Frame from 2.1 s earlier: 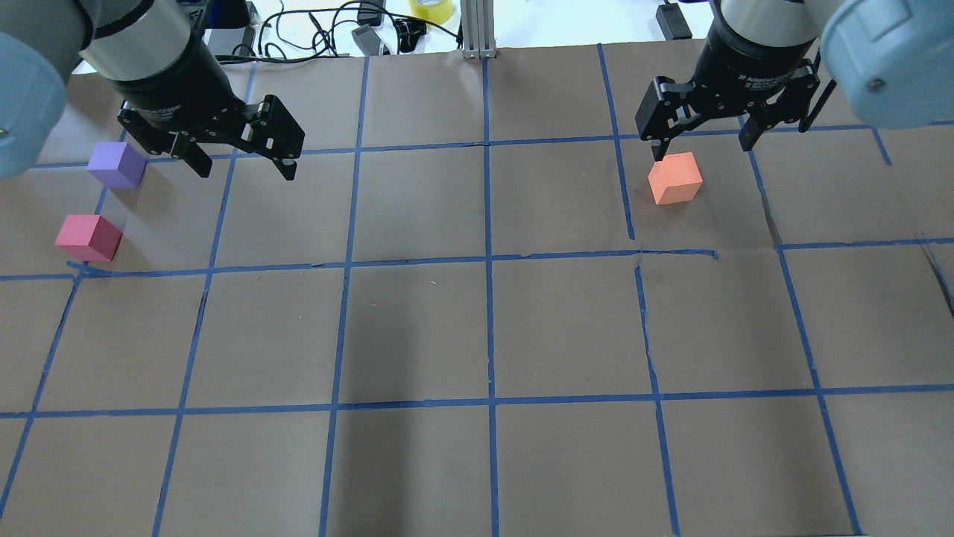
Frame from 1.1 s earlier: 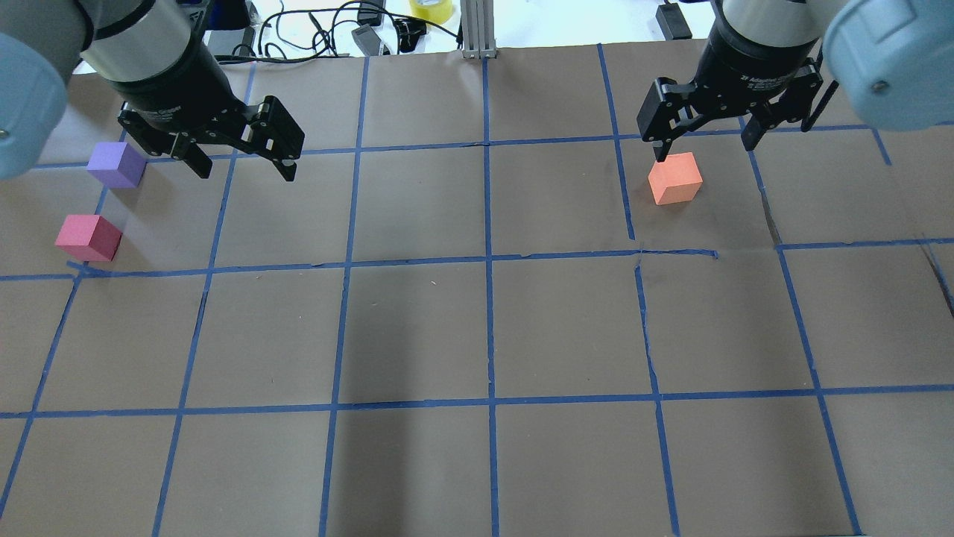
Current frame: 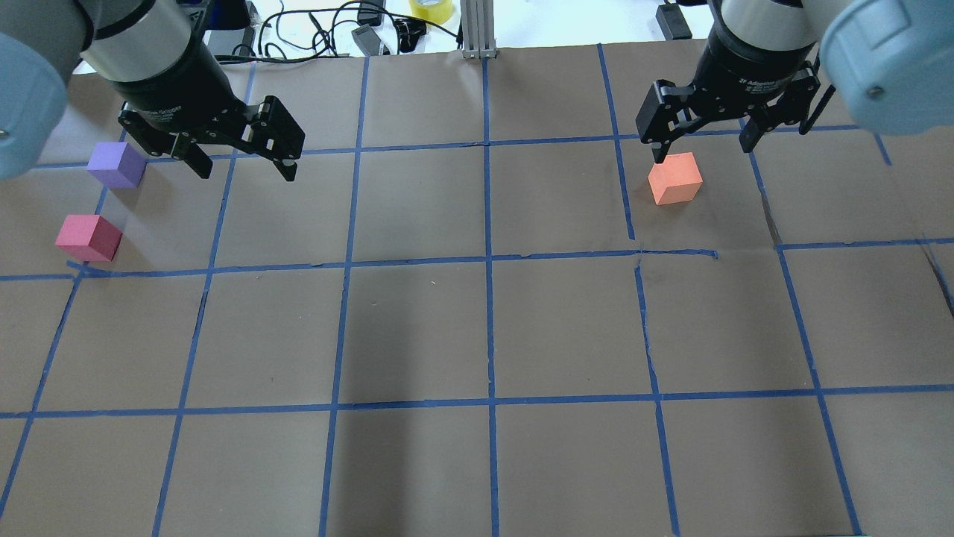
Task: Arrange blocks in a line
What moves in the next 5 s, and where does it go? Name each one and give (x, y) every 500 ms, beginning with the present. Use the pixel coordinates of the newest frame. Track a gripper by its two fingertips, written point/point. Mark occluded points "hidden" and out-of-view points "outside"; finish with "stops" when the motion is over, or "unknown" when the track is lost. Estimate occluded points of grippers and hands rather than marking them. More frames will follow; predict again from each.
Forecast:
orange block: (674, 179) (674, 179) (674, 179) (674, 179) (672, 178) (658, 171) (644, 164) (589, 167) (493, 186) (465, 198) (464, 198)
robot's left gripper: (213, 173)/(290, 174) (213, 173)/(290, 174) (214, 173)/(291, 174) (213, 173)/(290, 174) (204, 170)/(283, 172) (198, 169)/(277, 172) stops
robot's right gripper: (660, 156)/(741, 146) (657, 157)/(733, 144) (674, 142)/(735, 126) (663, 153)/(714, 139) (656, 168)/(704, 155) (656, 178)/(697, 167) (652, 166)/(682, 159) (556, 156)/(588, 152) (475, 182)/(506, 181) (452, 194)/(485, 195) (447, 181)/(499, 181)

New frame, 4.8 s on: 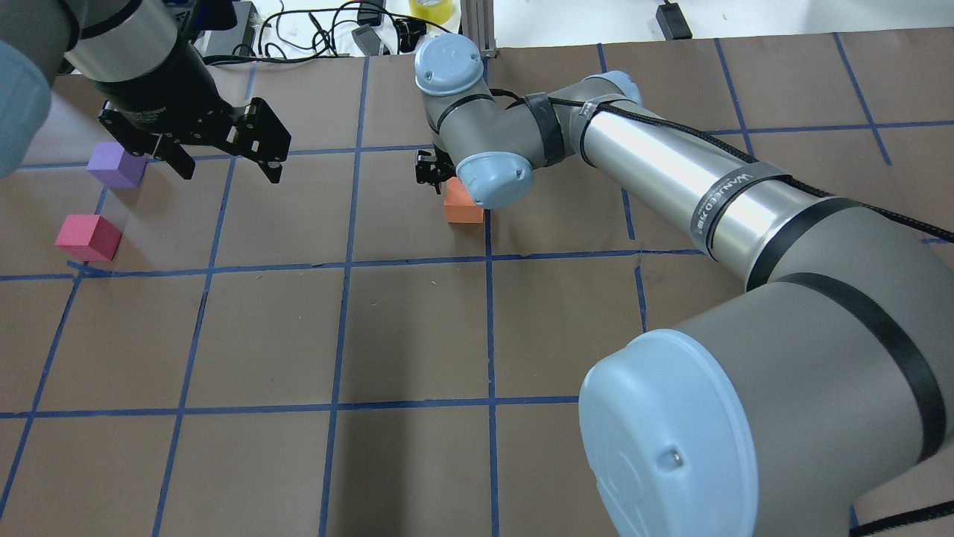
robot's left gripper: (196, 173)/(276, 176) (198, 175)/(278, 177) (196, 176)/(276, 178) (199, 178)/(278, 179) (204, 178)/(283, 179) (247, 178)/(318, 176) (335, 170)/(395, 168) (413, 172)/(467, 169) (439, 191)/(490, 189) (440, 200)/(489, 199) (440, 200)/(484, 200)
robot's right gripper: (445, 188)/(494, 189) (478, 160)/(536, 162) (583, 141)/(654, 140) (647, 140)/(721, 135) (652, 132)/(728, 126) (653, 134)/(729, 127) (657, 138)/(731, 128) (668, 136)/(743, 124) (676, 132)/(751, 120) (665, 120)/(744, 112) (650, 144)/(727, 138)

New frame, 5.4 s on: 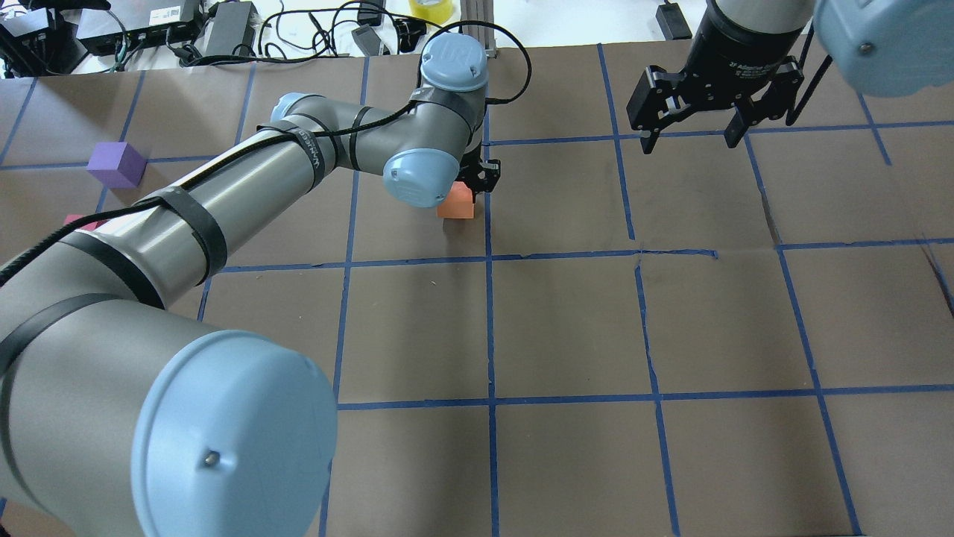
orange block: (456, 195) (348, 193) (241, 191) (133, 189) (103, 186) (76, 184) (78, 191) (87, 196) (94, 201) (98, 204) (101, 206)
robot's left gripper: (438, 196)/(468, 197) (357, 180)/(389, 180) (220, 179)/(254, 179) (117, 190)/(150, 192) (71, 185)/(102, 186) (64, 187)/(93, 188) (67, 193)/(96, 194) (73, 197)/(102, 198) (80, 201)/(108, 202) (86, 204)/(114, 205) (90, 207)/(117, 208)

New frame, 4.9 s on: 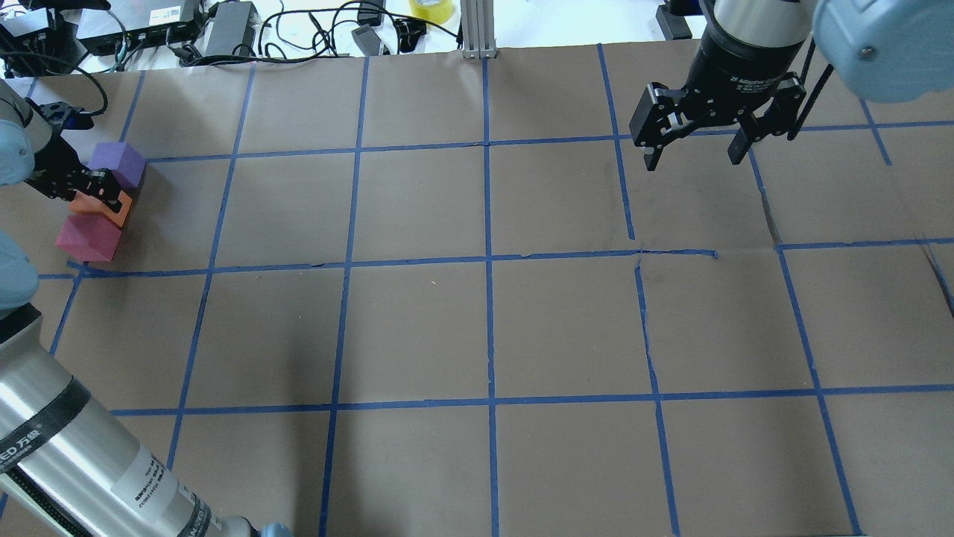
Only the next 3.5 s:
robot's left gripper: (89, 207)/(117, 208) (91, 210)/(119, 211) (72, 204)/(119, 206) (17, 187)/(70, 188) outside/(20, 177) (77, 156)/(153, 147) (226, 132)/(304, 126) (244, 157)/(323, 152)
robot's right gripper: (652, 164)/(729, 158) (652, 165)/(729, 159) (652, 167)/(729, 162) (652, 168)/(729, 162) (651, 168)/(728, 162) (652, 149)/(729, 143) (654, 134)/(732, 129) (659, 135)/(739, 128)

